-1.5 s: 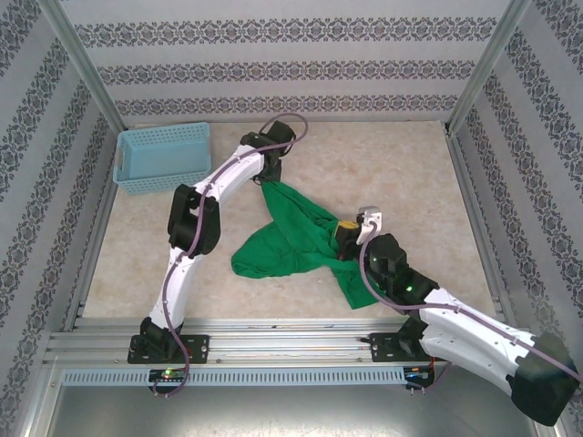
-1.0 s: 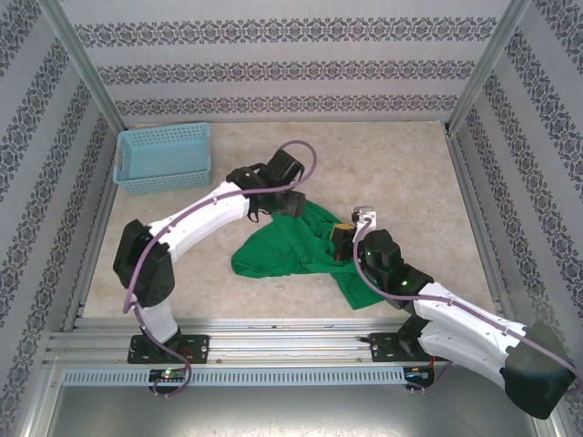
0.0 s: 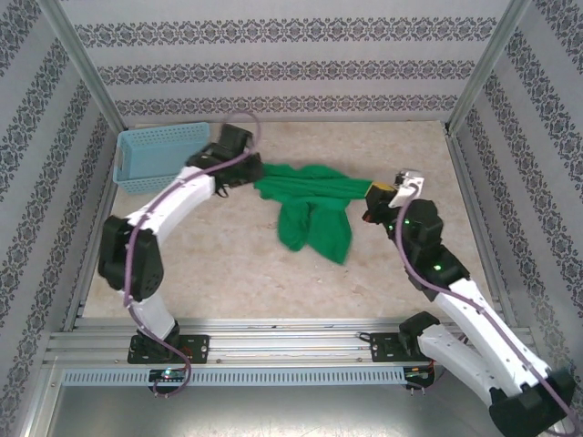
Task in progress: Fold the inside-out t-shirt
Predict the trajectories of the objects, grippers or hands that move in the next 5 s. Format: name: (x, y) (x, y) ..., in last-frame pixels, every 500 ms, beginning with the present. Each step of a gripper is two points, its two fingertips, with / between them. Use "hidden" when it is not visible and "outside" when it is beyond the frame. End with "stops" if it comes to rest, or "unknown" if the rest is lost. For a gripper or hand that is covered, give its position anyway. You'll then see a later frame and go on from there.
green t-shirt: (313, 202) (308, 212) (303, 223) (300, 224) (296, 234) (299, 236) (300, 235) (302, 236) stops
robot's left gripper: (258, 173)/(258, 173) (264, 222)/(264, 222) (270, 221)/(270, 221) (269, 221)/(269, 221) (260, 214)/(272, 216) (287, 241)/(304, 256) (287, 232)/(301, 244) (282, 234)/(296, 247) (293, 225)/(296, 228) (296, 232)/(304, 239) (302, 236)/(309, 244)
robot's right gripper: (372, 185)/(372, 185) (350, 258)/(359, 259) (326, 219)/(343, 220) (323, 219)/(324, 219) (333, 234)/(333, 235) (327, 228)/(328, 228) (334, 229)/(335, 229) (337, 230)/(337, 230) (337, 235)/(338, 235) stops

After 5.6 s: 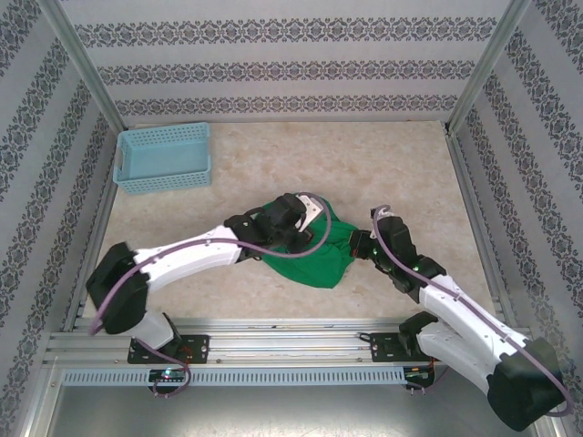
green t-shirt: (307, 240) (297, 255) (297, 257) (300, 254) (304, 251) (303, 243) (302, 233) stops
robot's left gripper: (308, 230)/(308, 230) (303, 212)/(304, 212) (306, 215)/(306, 215) (298, 187)/(299, 188) (284, 224)/(298, 229) (301, 240)/(301, 240) (245, 186)/(245, 186) (255, 238)/(256, 238) (275, 216)/(298, 225) (282, 214)/(302, 223) (284, 219)/(284, 219)
robot's right gripper: (353, 235)/(354, 235) (344, 223)/(361, 224) (310, 242)/(322, 239) (319, 221)/(319, 221) (330, 219)/(331, 219) (335, 220)/(335, 220) (378, 212)/(378, 212) (372, 245)/(373, 245) (348, 241)/(348, 241) (349, 240)/(349, 240) (356, 240)/(357, 240)

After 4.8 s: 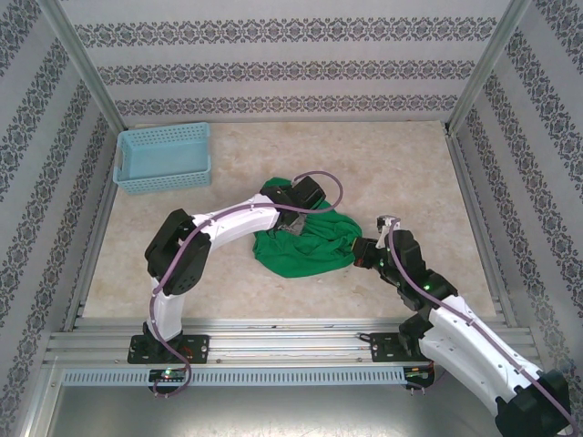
green t-shirt: (302, 232) (306, 229) (305, 232) (304, 233) (305, 220) (307, 218) stops
robot's left gripper: (281, 216)/(291, 221) (273, 200)/(273, 200) (283, 215)/(284, 215) (281, 214)/(281, 214) (276, 192)/(276, 192) (265, 143)/(265, 143) (258, 199)/(276, 202) (270, 216)/(290, 223) (280, 222)/(301, 229) (292, 231)/(299, 233) (287, 219)/(287, 219)
robot's right gripper: (355, 241)/(355, 241) (366, 227)/(366, 227) (345, 230)/(360, 233) (312, 243)/(326, 249) (324, 207)/(324, 207) (359, 173)/(360, 173) (323, 209)/(324, 209) (297, 204)/(311, 206) (331, 246)/(351, 246) (341, 244)/(342, 244) (347, 233)/(348, 233)

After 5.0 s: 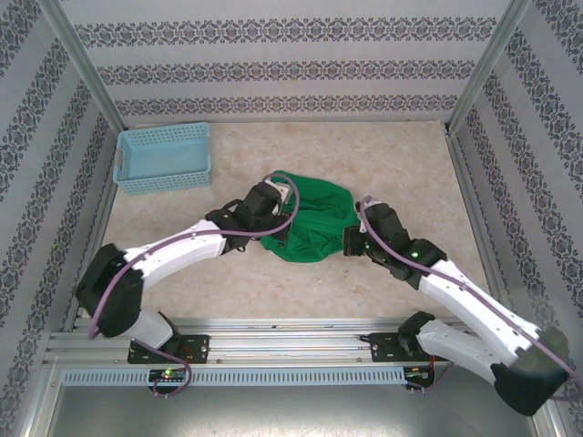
robot's left gripper: (287, 220)/(288, 220) (282, 207)/(282, 207) (282, 216)/(282, 216) (282, 215)/(282, 215) (280, 216)/(280, 216) (270, 213)/(270, 213) (272, 222)/(273, 222) (275, 220)/(275, 220) (274, 221)/(274, 221) (272, 219)/(272, 219) (269, 214)/(269, 214)
robot's right gripper: (347, 233)/(348, 233) (349, 218)/(350, 218) (349, 215)/(363, 217) (327, 238)/(338, 239) (331, 235)/(331, 235) (344, 231)/(344, 231) (350, 251)/(361, 253) (330, 257)/(338, 256) (324, 247)/(337, 245) (324, 243)/(325, 242) (343, 244)/(344, 244)

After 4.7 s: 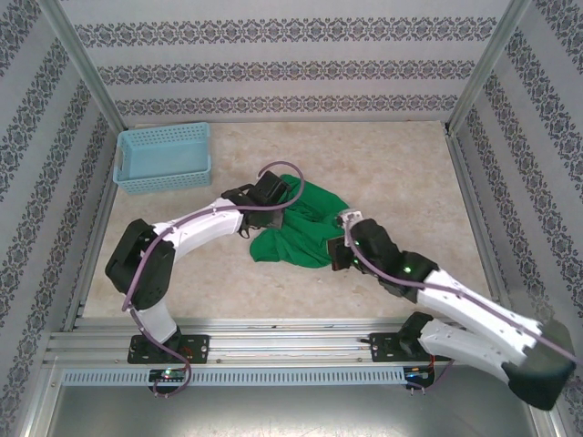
robot's left gripper: (270, 215)/(271, 215) (269, 215)/(269, 215) (271, 216)/(271, 216) (272, 217)/(272, 217) (273, 215)/(273, 216) (272, 217)/(272, 217) (272, 216)/(272, 216) (273, 210)/(273, 210) (284, 188)/(286, 188) (262, 218)/(283, 222) (277, 220)/(288, 222)
robot's right gripper: (329, 242)/(330, 242) (353, 243)/(354, 243) (342, 247)/(355, 247) (321, 246)/(332, 245) (310, 257)/(315, 256) (318, 250)/(324, 249) (319, 257)/(326, 256) (327, 265)/(327, 265) (338, 245)/(339, 245) (358, 251)/(359, 251) (357, 250)/(366, 253)

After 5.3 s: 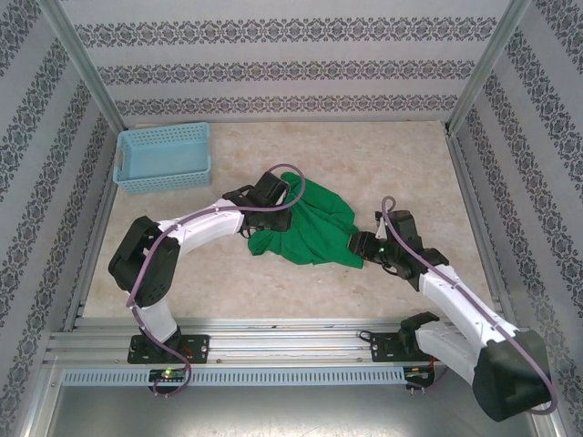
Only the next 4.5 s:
green t-shirt: (308, 224) (308, 224) (308, 224) (308, 223) (308, 221) (306, 205) (293, 213) (285, 225) (284, 223) (282, 205)
robot's left gripper: (279, 220)/(286, 221) (280, 220)/(283, 221) (280, 219)/(281, 219) (280, 218)/(280, 218) (269, 200)/(269, 200) (259, 182)/(259, 182) (271, 179)/(272, 179) (263, 186)/(263, 186) (255, 195)/(255, 195) (229, 167)/(229, 167)
robot's right gripper: (351, 242)/(361, 245) (349, 245)/(355, 246) (346, 254)/(353, 256) (346, 254)/(346, 254) (373, 223)/(373, 223) (381, 199)/(381, 199) (338, 229)/(339, 229) (327, 224)/(327, 224) (299, 236)/(299, 236) (341, 195)/(342, 195)

